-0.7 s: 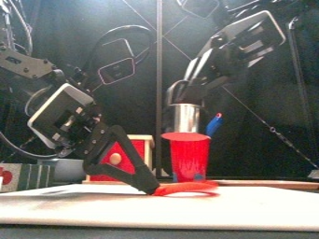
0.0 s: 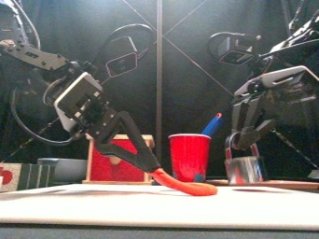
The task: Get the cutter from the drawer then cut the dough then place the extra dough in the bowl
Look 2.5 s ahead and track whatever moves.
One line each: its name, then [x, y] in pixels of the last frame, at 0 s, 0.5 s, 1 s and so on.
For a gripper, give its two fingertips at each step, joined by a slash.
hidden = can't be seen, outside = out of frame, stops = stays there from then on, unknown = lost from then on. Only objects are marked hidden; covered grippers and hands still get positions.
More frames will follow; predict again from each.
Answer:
metal round cutter with handle: [244, 162] [249, 169] stops
red dough ring: [183, 185] [181, 189] [181, 189] [175, 165] [139, 114] [95, 95]
left gripper: [152, 173]/[159, 168] [150, 149]/[159, 141] [177, 188]/[185, 185] [172, 159]/[176, 156] [137, 101]/[140, 97] [94, 84]/[97, 82]
right gripper: [234, 147]/[240, 149] [218, 136]/[233, 133] [215, 134]/[229, 131] [213, 135]/[228, 133] [198, 122]/[208, 122] [178, 104]/[182, 107]

